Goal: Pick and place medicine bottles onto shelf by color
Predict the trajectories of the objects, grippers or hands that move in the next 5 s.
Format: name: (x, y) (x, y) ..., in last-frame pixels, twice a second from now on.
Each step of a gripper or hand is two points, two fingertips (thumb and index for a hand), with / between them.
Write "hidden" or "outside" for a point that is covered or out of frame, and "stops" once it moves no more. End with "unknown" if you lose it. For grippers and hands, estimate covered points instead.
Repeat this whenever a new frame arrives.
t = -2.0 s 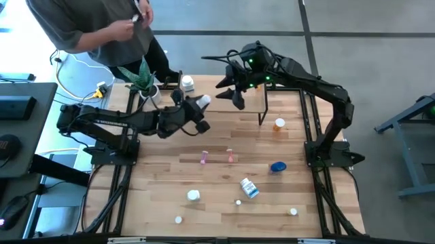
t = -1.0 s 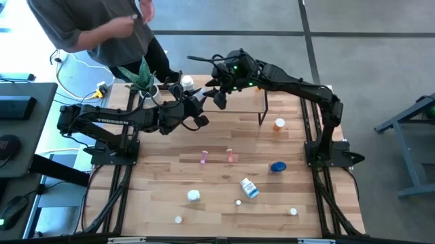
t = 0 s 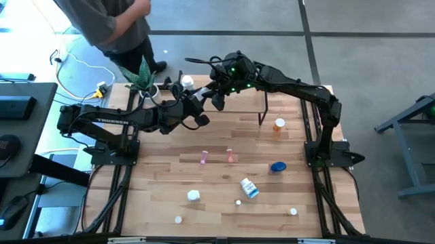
small white bottle: (200, 94) (202, 94) (209, 91) (234, 82) (241, 79) hidden hidden hidden hidden hidden (244, 92)
robot's left gripper: (203, 89)/(207, 95) (202, 89)/(208, 97) (199, 89)/(208, 99) (197, 88)/(206, 97) (202, 96)/(210, 105) (202, 99)/(209, 107) stops
robot's right gripper: (203, 95)/(204, 90) (203, 95)/(204, 91) (208, 91)/(210, 86) (234, 84)/(236, 80) (242, 77)/(244, 73) (250, 89)/(253, 85) (245, 96)/(247, 92) (242, 93)/(244, 89) (241, 95)/(244, 90) (242, 92)/(247, 86) (245, 89)/(250, 82)

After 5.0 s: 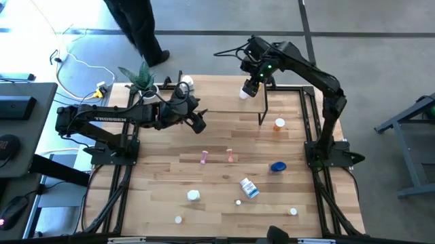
robot's left gripper: (200, 100)/(207, 110) (193, 111)/(199, 121) (196, 121)/(200, 132) (197, 127)/(201, 138) (198, 132)/(200, 143) (198, 132)/(201, 143) (197, 133)/(202, 143) (196, 141)/(201, 150) (195, 145)/(200, 155) stops
robot's right gripper: (246, 90)/(250, 83) (249, 100)/(252, 93) (249, 113)/(252, 106) (247, 128)/(250, 119) (249, 141)/(251, 128) (281, 151)/(283, 138) (291, 158)/(291, 145) (292, 169)/(287, 156) (288, 171)/(283, 158) (282, 171)/(278, 159) (280, 173)/(277, 161)

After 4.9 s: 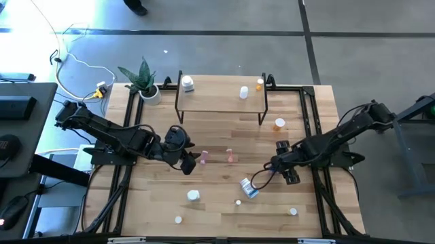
blue bottle: (277, 167) (277, 167) (269, 162) (262, 143) (257, 119) (255, 106) (254, 100) stops
robot's left gripper: (195, 145)/(201, 154) (195, 145)/(200, 154) (196, 140)/(201, 149) (196, 132)/(202, 141) (196, 127)/(202, 136) (196, 126)/(202, 135) (196, 126)/(202, 134) (195, 124)/(202, 132) (195, 124)/(202, 132) (196, 126)/(202, 134) (197, 140)/(201, 150)
robot's right gripper: (280, 173)/(277, 160) (279, 171)/(278, 164) (271, 167)/(272, 161) (262, 145)/(266, 139) (257, 122)/(261, 116) (255, 104)/(258, 97) (256, 103)/(257, 96) (257, 106)/(258, 99) (257, 107)/(259, 98) (257, 104)/(258, 94) (255, 95)/(258, 85)

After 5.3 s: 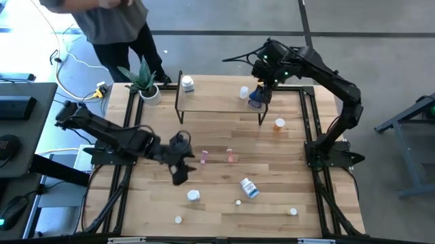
square white bottle: (193, 196) (193, 196) (193, 196) (193, 196) (193, 196) (196, 191) (201, 159) (199, 119) (193, 99) (191, 96) (190, 97)
hand on the left: (117, 0)/(121, 1) (109, 6)/(113, 9) (105, 6)/(109, 9) (103, 7)/(106, 10) (99, 9)/(103, 12) (99, 7)/(103, 10) (86, 2)/(98, 2) (81, 0)/(94, 0) (83, 1)/(95, 0) stops
hand on the right: (126, 1)/(129, 5) (113, 5)/(118, 9) (107, 5)/(113, 9) (103, 5)/(110, 8) (99, 7)/(106, 9) (99, 5)/(106, 7) outside outside outside outside outside
robot's left gripper: (195, 157)/(196, 169) (190, 180)/(189, 192) (194, 186)/(194, 198) (195, 188)/(194, 200) (195, 188)/(195, 199) (198, 186)/(198, 194) (204, 155)/(206, 163) (198, 112)/(201, 119) (190, 93)/(194, 99) (183, 86)/(187, 91) (184, 90)/(188, 95)
robot's right gripper: (254, 93)/(258, 83) (251, 98)/(255, 88) (250, 103)/(254, 92) (250, 102)/(253, 92) (249, 102)/(253, 92) (250, 100)/(254, 90) (250, 100)/(254, 90) (250, 99)/(255, 89) (251, 99)/(254, 89) (251, 96)/(256, 86) (252, 96)/(258, 87)

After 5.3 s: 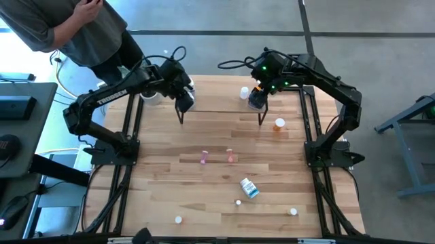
robot's left gripper: (187, 94)/(191, 99) (188, 92)/(191, 98) (187, 90)/(192, 98) (188, 85)/(193, 94) (189, 85)/(193, 94) (193, 94)/(198, 104) (196, 104)/(202, 114) (196, 116)/(202, 125) (195, 120)/(201, 129) stops
robot's right gripper: (251, 96)/(258, 88) (251, 96)/(259, 88) (250, 94)/(258, 87) (254, 84)/(264, 77) (266, 84)/(275, 76) (278, 98)/(287, 91) (282, 113)/(290, 107) (282, 122)/(290, 114) (283, 133)/(289, 124) (277, 136)/(282, 127) (268, 152)/(272, 143)

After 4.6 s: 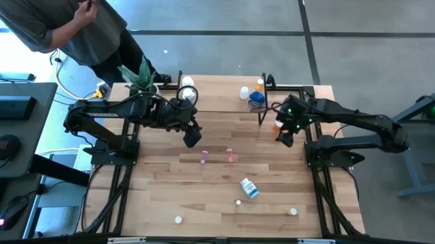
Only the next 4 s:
hand on the left: (87, 3)/(94, 1) (87, 2)/(94, 2) (87, 3)/(94, 2) (93, 7)/(101, 11) (95, 7)/(103, 13) (91, 6)/(102, 13) (85, 4)/(99, 9) (85, 5)/(99, 6) (88, 8)/(104, 9)
hand on the right: outside outside (91, 1)/(98, 3) (97, 6)/(103, 9) (97, 7)/(103, 11) (95, 6)/(102, 10) (92, 4)/(100, 7) stops
robot's left gripper: (195, 119)/(201, 128) (193, 123)/(199, 133) (193, 142)/(198, 153) (192, 155)/(195, 166) (185, 152)/(189, 163) (184, 152)/(187, 163) (183, 151)/(187, 162) stops
robot's right gripper: (275, 141)/(279, 132) (268, 158)/(272, 149) (263, 177)/(269, 170) (248, 181)/(255, 172) (241, 182)/(249, 174) (241, 184)/(250, 175) (240, 184)/(249, 176) (242, 184)/(248, 179) (236, 173)/(241, 169)

